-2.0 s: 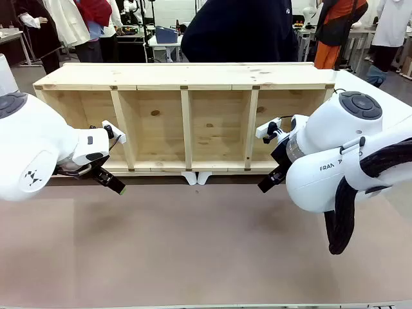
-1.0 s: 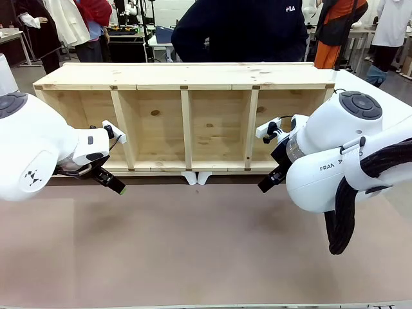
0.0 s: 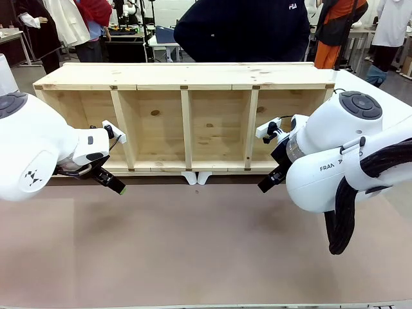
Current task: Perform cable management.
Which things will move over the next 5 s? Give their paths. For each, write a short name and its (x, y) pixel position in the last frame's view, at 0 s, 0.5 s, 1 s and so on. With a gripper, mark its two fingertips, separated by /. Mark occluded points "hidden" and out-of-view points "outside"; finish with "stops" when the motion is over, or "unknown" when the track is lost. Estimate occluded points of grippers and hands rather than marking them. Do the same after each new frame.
robot's left gripper: (125, 192)/(104, 178) (125, 192)/(104, 178) (125, 192)/(104, 178) (125, 192)/(104, 178) (125, 192)/(104, 178) (125, 192)/(104, 178) (125, 192)/(104, 178) (124, 186)/(103, 172) (114, 165)/(91, 148) (80, 129)/(51, 109) (27, 107)/outside
robot's right gripper: (284, 175)/(262, 190) (284, 175)/(262, 190) (284, 175)/(262, 190) (284, 175)/(262, 190) (284, 175)/(262, 190) (284, 175)/(262, 190) (284, 175)/(262, 190) (285, 169)/(263, 184) (298, 143)/(272, 159) (333, 115)/(302, 131) (363, 93)/(327, 110)

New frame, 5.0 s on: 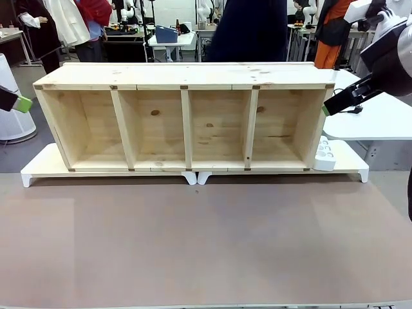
black power cable with plug: (346, 105) (346, 105) (344, 104) (340, 103) hidden hidden hidden hidden hidden hidden (161, 178)

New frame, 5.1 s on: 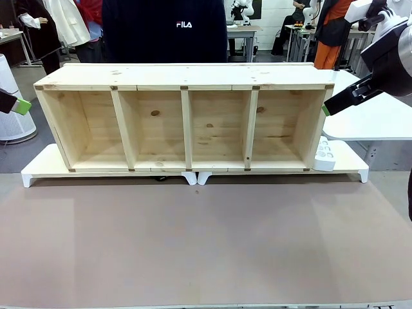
black power cable with plug: (161, 178) (162, 184) (164, 191) (168, 201) (171, 204) (170, 207) (168, 208) (165, 209) stops

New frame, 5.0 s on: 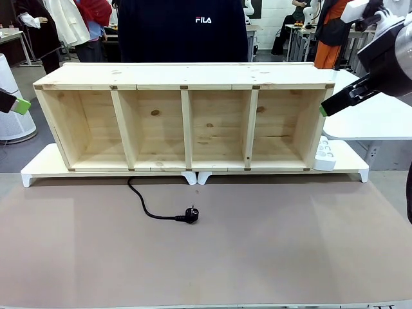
robot's right gripper: (356, 94)/(320, 112) (287, 89)/(259, 116) (244, 112)/(232, 143) (214, 139)/(207, 168) (195, 165)/(187, 192) (190, 166)/(180, 193) (190, 168)/(181, 195) (182, 175)/(175, 202) (174, 190)/(170, 214) (181, 200)/(176, 222) (185, 208)/(180, 230)

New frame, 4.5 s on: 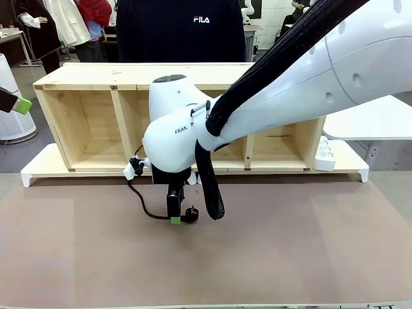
robot's right gripper: (181, 200)/(176, 222) (185, 208)/(180, 230) (184, 208)/(180, 231) (183, 209)/(180, 229) (184, 216)/(183, 226) (183, 220)/(183, 220) stops

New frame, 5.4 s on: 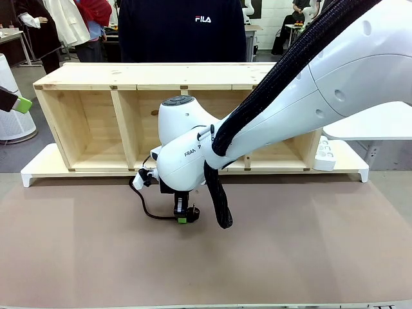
black power cable with plug: (165, 210) (165, 210) (166, 210) (173, 212) (181, 213) (189, 218) (203, 219) (217, 200) (228, 185) (239, 177) (245, 177)
robot's right gripper: (184, 218)/(183, 222) (184, 218)/(183, 222) (184, 219)/(183, 223) (191, 220)/(189, 225) (198, 224)/(196, 228) (203, 230)/(201, 236) (221, 234)/(218, 240) (234, 211)/(230, 216) (266, 191)/(261, 194) (293, 185)/(289, 186) (307, 187)/(303, 188)

